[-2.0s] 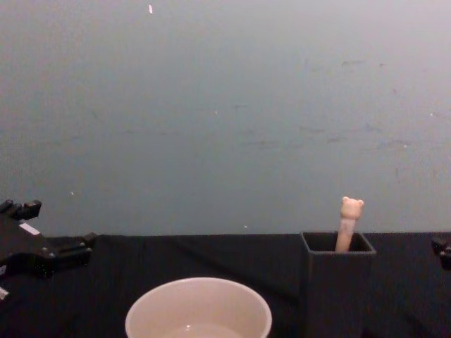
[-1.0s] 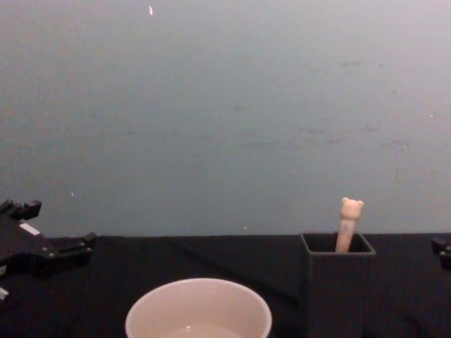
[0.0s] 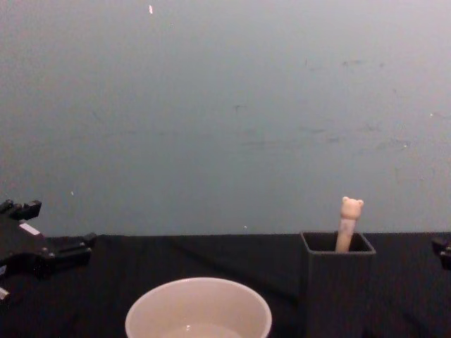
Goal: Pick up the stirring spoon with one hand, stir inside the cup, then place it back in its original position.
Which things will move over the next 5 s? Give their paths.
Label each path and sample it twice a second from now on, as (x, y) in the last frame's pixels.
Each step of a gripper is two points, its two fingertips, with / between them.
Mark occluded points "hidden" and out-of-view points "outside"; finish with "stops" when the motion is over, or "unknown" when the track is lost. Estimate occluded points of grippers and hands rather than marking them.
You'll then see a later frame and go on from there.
spoon with pink bear handle: (340, 265) (340, 265) (340, 265) (340, 265) (340, 265) (340, 265) (340, 265) (339, 265) (338, 264) (339, 226) (350, 157)
robot's right gripper: (441, 245)/outside (436, 230)/outside (407, 202)/(448, 186) (361, 223)/(392, 209) (336, 225)/(365, 209) (327, 222)/(357, 206) (329, 220)/(355, 206) (337, 216)/(349, 210) (342, 215)/(348, 211) (345, 179)/(351, 175) (371, 86)/(378, 83)

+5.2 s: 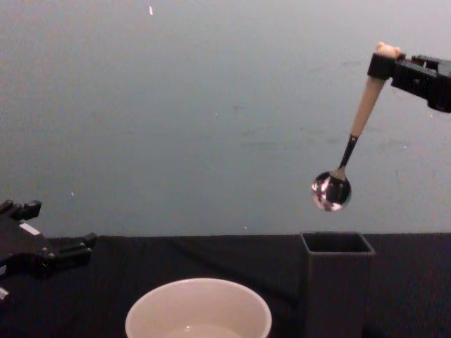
spoon with pink bear handle: (356, 127) (300, 134) (258, 191) (216, 247) (204, 270) (217, 273) (207, 280) (189, 288) (206, 280) (222, 271) (202, 284)
robot's right gripper: (376, 63)/(384, 60) (310, 73)/(318, 69) (250, 122)/(258, 115) (216, 191)/(223, 181) (200, 221)/(208, 211) (210, 224)/(218, 214) (230, 231)/(237, 220) (185, 243)/(193, 231) (202, 218)/(210, 209) (227, 220)/(235, 211) (205, 241)/(213, 230)

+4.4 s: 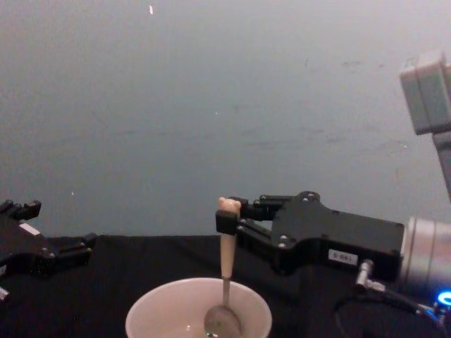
spoon with pink bear handle: (226, 269) (206, 281) (201, 282) (219, 270) (228, 285) (208, 294) (197, 275) (219, 267) (226, 284) (219, 295) (222, 271)
robot's right gripper: (223, 219)/(231, 209) (216, 241)/(223, 230) (189, 222)/(198, 213) (215, 219)/(223, 210) (234, 226)/(242, 217) (198, 245)/(207, 235) (194, 216)/(203, 207) (215, 215)/(224, 207) (233, 229)/(242, 220) (193, 247)/(202, 236) (199, 219)/(208, 210)

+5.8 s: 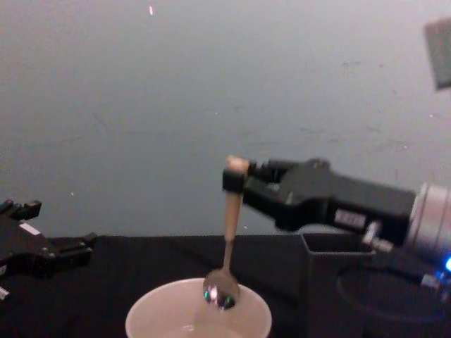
spoon with pink bear handle: (228, 232) (276, 200) (325, 168) (353, 161) (348, 198) (340, 237) (338, 261) (339, 266) (342, 263) (346, 263) (347, 263)
robot's right gripper: (230, 178)/(239, 170) (289, 84)/(298, 79) (356, 69)/(363, 63) (368, 101)/(375, 94) (356, 142)/(363, 136) (343, 187)/(350, 182) (338, 216)/(346, 211) (337, 219)/(346, 212) (326, 224)/(352, 205) (323, 226)/(358, 201) (358, 119)/(404, 102)

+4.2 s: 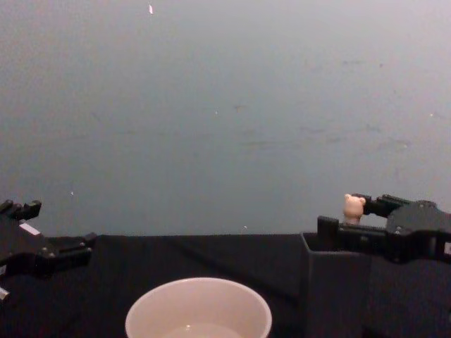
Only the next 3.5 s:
robot's right gripper: (323, 226)/(356, 204) (325, 191)/(362, 168) (384, 138)/(435, 123) (385, 220)/(436, 203) (386, 214)/(437, 197) stops

